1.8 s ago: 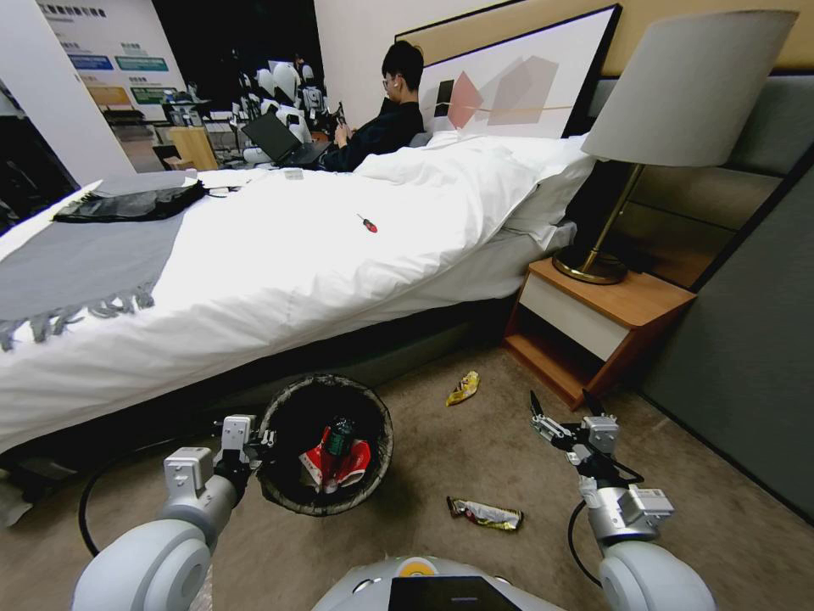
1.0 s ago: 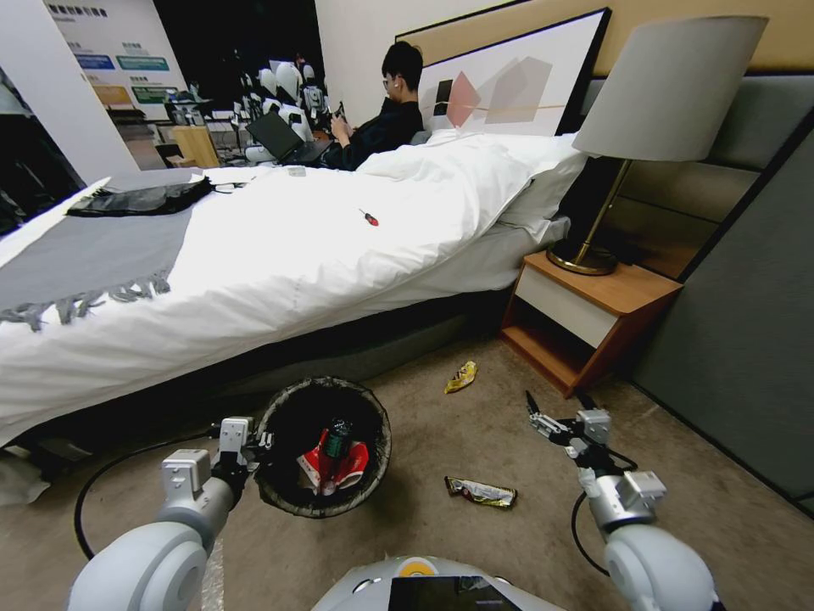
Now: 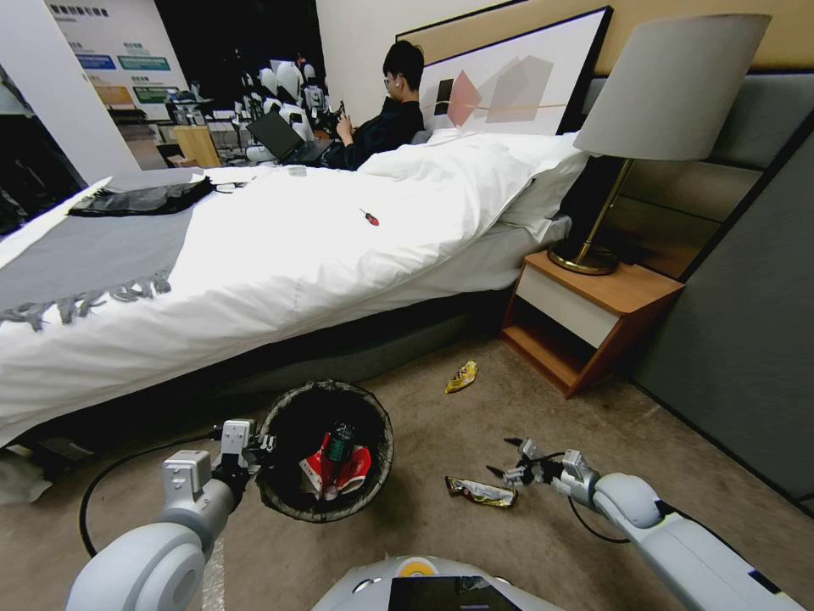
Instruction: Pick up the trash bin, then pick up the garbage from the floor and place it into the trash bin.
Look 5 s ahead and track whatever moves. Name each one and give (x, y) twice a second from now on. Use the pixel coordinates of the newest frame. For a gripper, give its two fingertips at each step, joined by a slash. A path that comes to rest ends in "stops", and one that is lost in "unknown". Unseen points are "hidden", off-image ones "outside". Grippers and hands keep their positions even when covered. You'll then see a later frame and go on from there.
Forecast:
black trash bin: (324, 451) (326, 448) (328, 446) (330, 445) (331, 442) (332, 437) (334, 432) (335, 433) (336, 432) (336, 430) (342, 414)
long silver and yellow wrapper: (481, 491) (481, 491) (481, 490) (481, 488) (481, 488) (480, 482) (479, 468) (475, 438) (463, 368) (434, 311) (379, 317)
robot's left gripper: (279, 423)/(280, 423) (282, 421)/(283, 421) (283, 420)/(284, 420) (285, 418)/(287, 418) (287, 412)/(288, 412) (288, 406)/(289, 406) (290, 402)/(291, 402) (289, 403)/(290, 403) (290, 403)/(291, 403) (291, 400)/(292, 400) (298, 384)/(299, 384)
robot's right gripper: (507, 450)/(491, 478) (510, 470)/(500, 502) (508, 472)/(499, 504) (503, 467)/(492, 497) (498, 469)/(486, 499) (492, 472)/(485, 490) (489, 478)/(489, 479) (484, 445)/(483, 445) (474, 376)/(474, 376) (440, 328)/(440, 329) (392, 342)/(392, 342)

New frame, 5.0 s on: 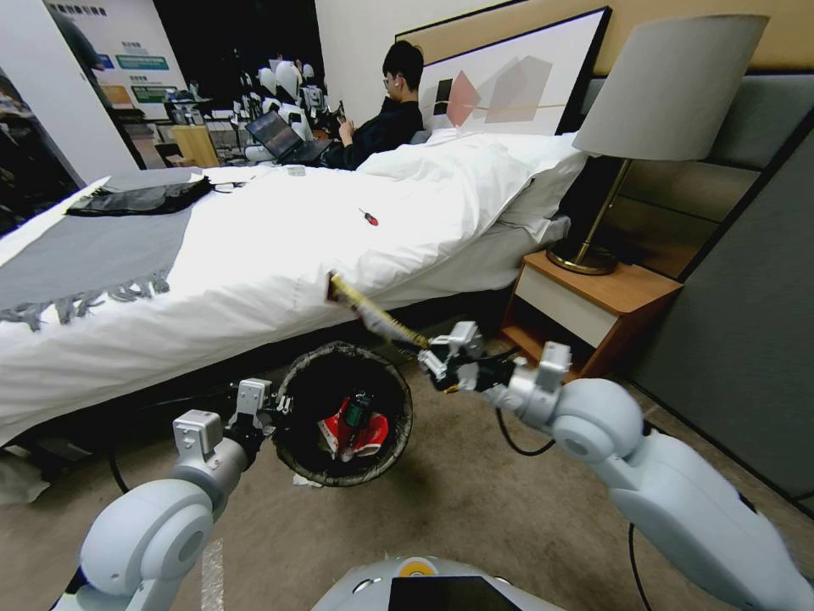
black trash bin: (342, 414) (345, 401) (345, 398) (345, 397) (345, 397) (346, 398) (337, 410) (332, 415) stops
long silver and yellow wrapper: (379, 317) (334, 359) (341, 367) (346, 365) (338, 412) (338, 414) (329, 425) (325, 430) stops
robot's left gripper: (298, 384)/(299, 384) (301, 371)/(302, 371) (301, 367)/(302, 367) (302, 367)/(303, 367) (302, 367)/(303, 367) (302, 368)/(304, 368) (294, 379)/(295, 379) (284, 389)/(285, 389) stops
robot's right gripper: (392, 342)/(392, 342) (355, 378)/(355, 378) (357, 390)/(357, 391) (363, 375)/(348, 400) (379, 362)/(349, 410) (386, 357)/(354, 405) (465, 313)/(424, 340) (569, 304)/(517, 313) (613, 347)/(550, 345) (617, 358)/(553, 352) (614, 359)/(551, 354)

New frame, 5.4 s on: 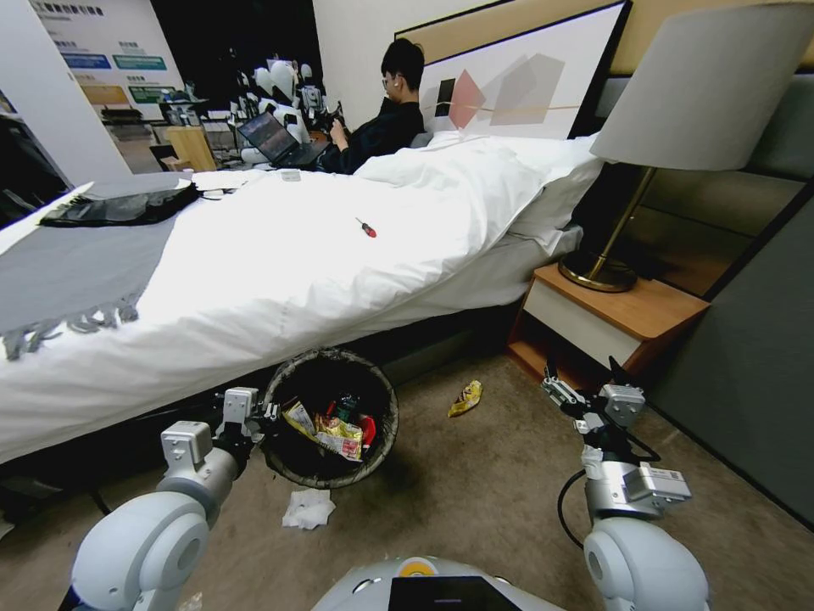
robot's right gripper: (608, 360)/(547, 355) (606, 361)/(545, 355) (597, 365)/(539, 361) (542, 385)/(500, 381) (505, 401)/(473, 397) (491, 405)/(462, 398) (493, 410)/(465, 402) stops

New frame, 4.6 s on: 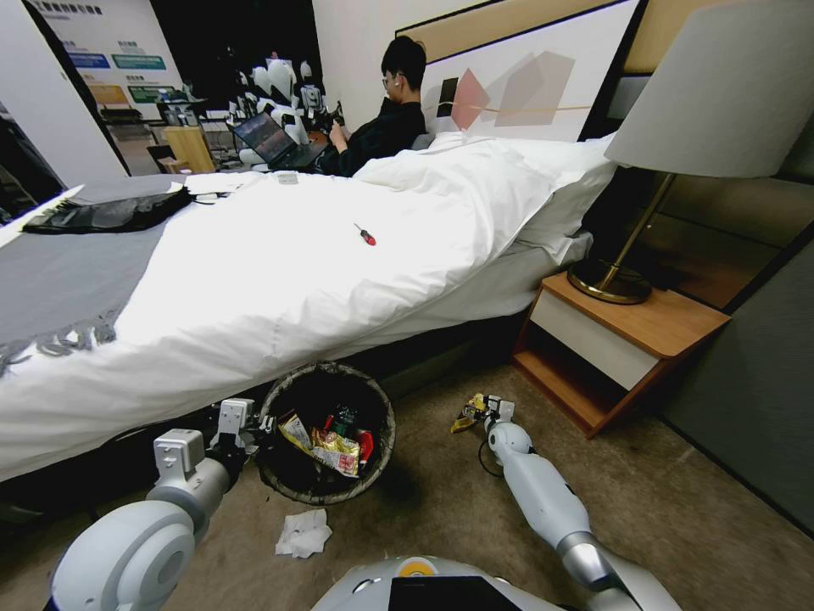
yellow and brown snack bag: (469, 414) (469, 414) (469, 414) (469, 414) (469, 414) (469, 414) (470, 414) (483, 403) (498, 389) (513, 376) (510, 350)
robot's right gripper: (493, 413)/(466, 407) (491, 413)/(464, 408) (490, 413)/(463, 408) (489, 415)/(462, 411) (487, 416)/(461, 412) (485, 417)/(459, 414) (478, 416)/(462, 415) (471, 415)/(470, 415) (479, 410)/(479, 410) (511, 374)/(511, 374) (502, 342)/(502, 342)

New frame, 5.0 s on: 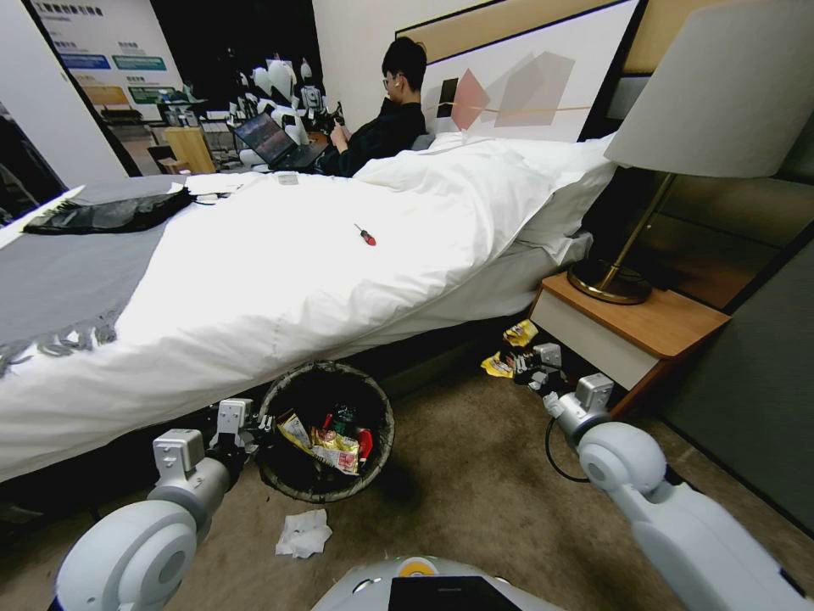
black trash bin: (326, 432) (327, 440) (337, 426) (338, 425) (338, 424) (338, 425) (338, 424) (339, 423) (335, 427) (331, 431) (329, 434)
yellow and brown snack bag: (510, 350) (452, 353) (412, 382) (373, 404) (344, 411) (334, 416) (321, 439) (328, 440) (326, 444) (323, 448) (321, 451)
robot's left gripper: (279, 405)/(281, 405) (283, 410)/(285, 410) (294, 395)/(295, 395) (295, 394)/(296, 394) (295, 393)/(296, 393) (295, 393)/(296, 393) (296, 393)/(297, 393) (296, 392)/(298, 392) (296, 391)/(297, 391) (281, 405)/(282, 405) (279, 408)/(280, 408)
robot's right gripper: (502, 342)/(502, 342) (440, 344)/(440, 345) (396, 375)/(396, 376) (357, 399)/(357, 400) (330, 400)/(330, 400) (330, 397)/(325, 404) (339, 385)/(316, 418) (352, 372)/(317, 421) (398, 328)/(357, 370) (500, 295)/(451, 313) (592, 351)/(533, 358)

